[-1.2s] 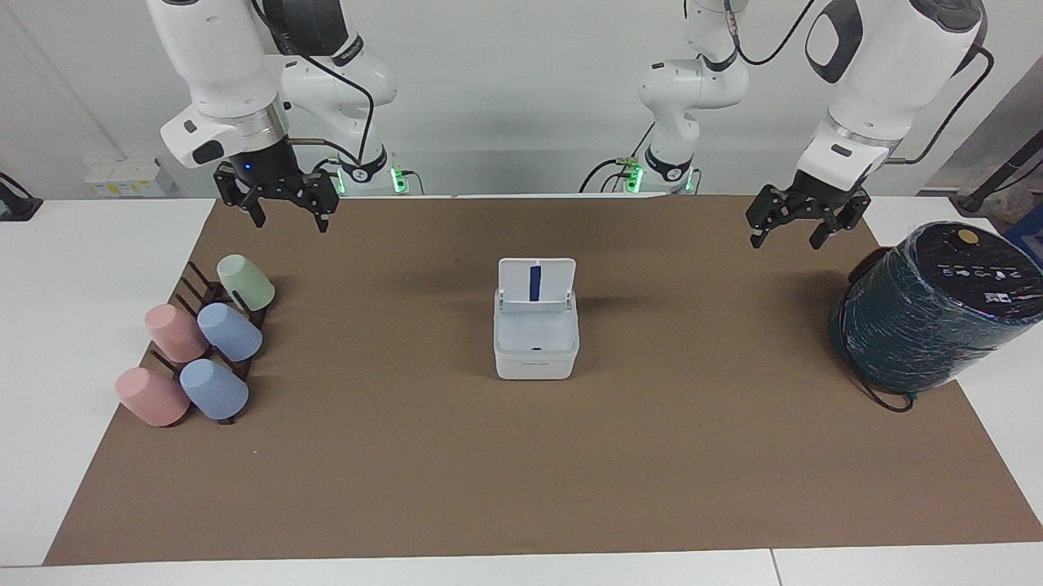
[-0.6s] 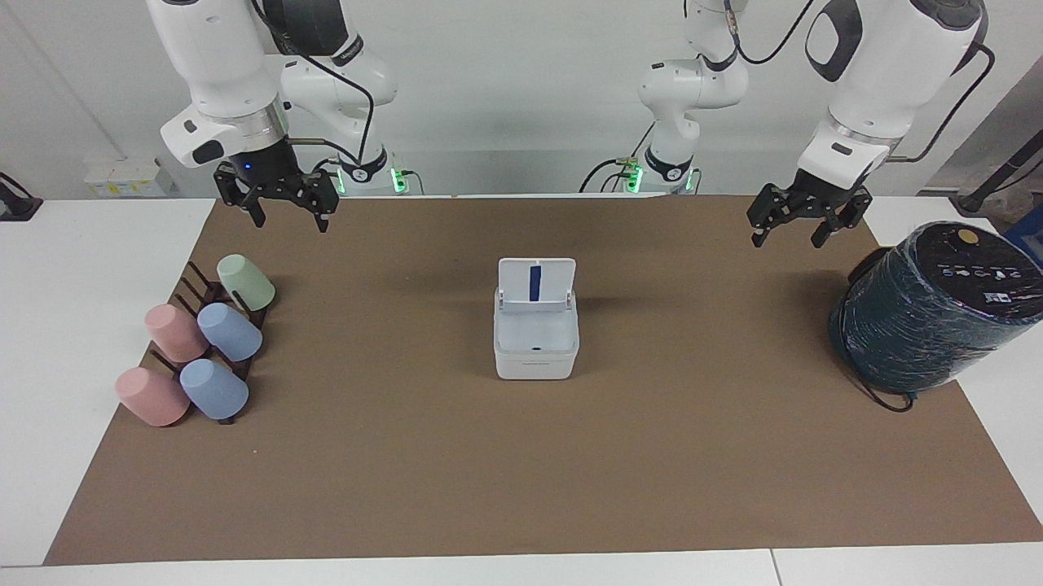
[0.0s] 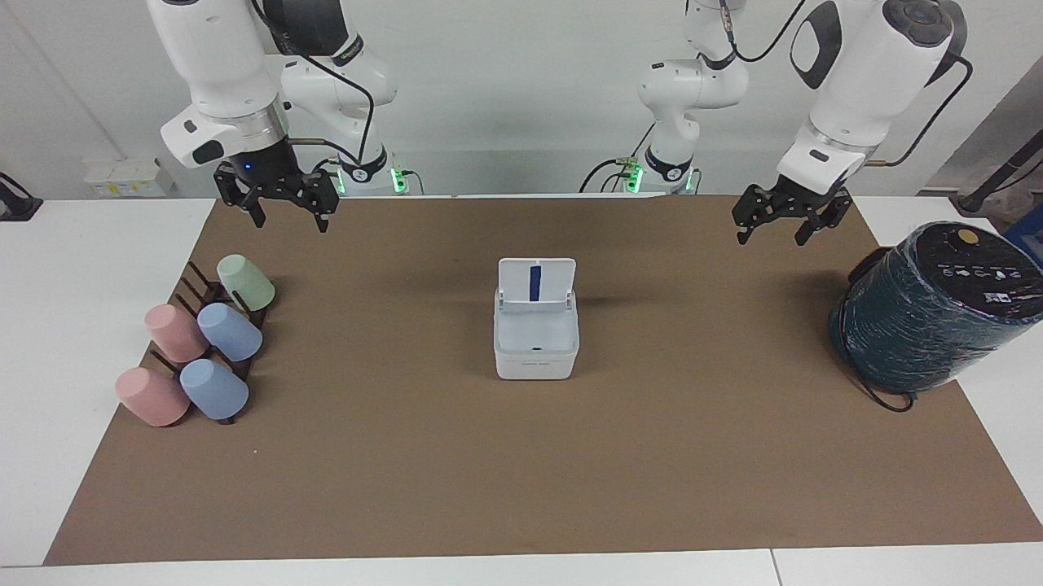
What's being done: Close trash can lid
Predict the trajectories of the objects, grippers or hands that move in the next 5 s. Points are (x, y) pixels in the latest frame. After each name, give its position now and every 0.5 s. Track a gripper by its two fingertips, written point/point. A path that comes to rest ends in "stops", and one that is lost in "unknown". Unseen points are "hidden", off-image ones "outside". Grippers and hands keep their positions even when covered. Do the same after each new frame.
right gripper: (741, 243)/(800, 244) (670, 235)/(718, 235) (617, 236)/(649, 235) (577, 244)/(595, 242) (557, 262)/(567, 259) (553, 283)/(561, 278) (547, 302)/(554, 297) (552, 316)/(559, 312) (550, 329)/(557, 324) (548, 336)/(554, 331) (546, 340)/(551, 335)

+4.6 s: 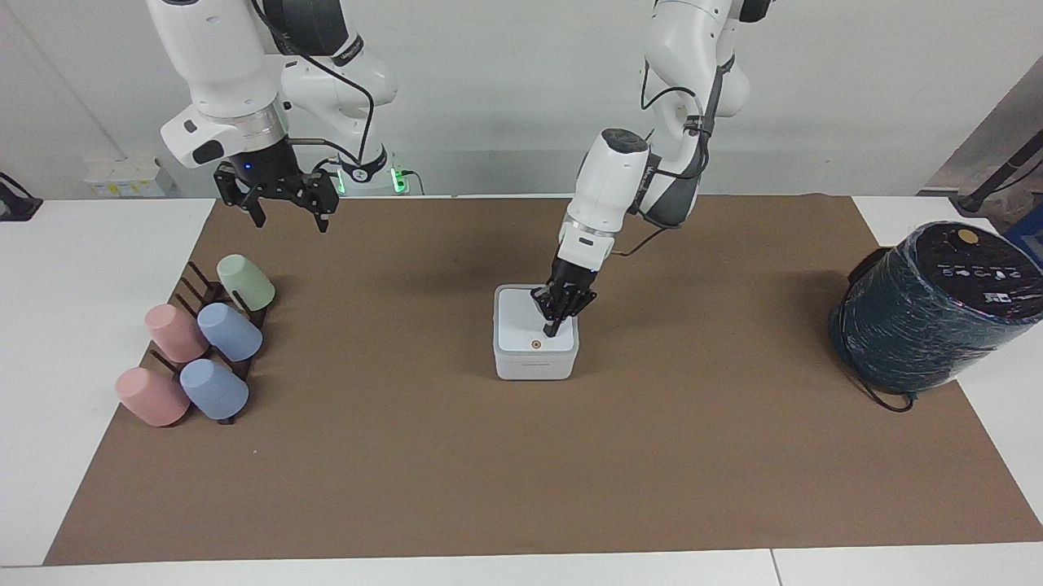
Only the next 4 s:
right gripper: (548, 337)/(554, 332) (548, 341)/(553, 336) (574, 344)/(581, 339) (652, 323)/(665, 320) (712, 304)/(728, 302) (771, 284)/(790, 282) (779, 246)/(814, 244) (778, 242)/(826, 239) (777, 239)/(836, 234)

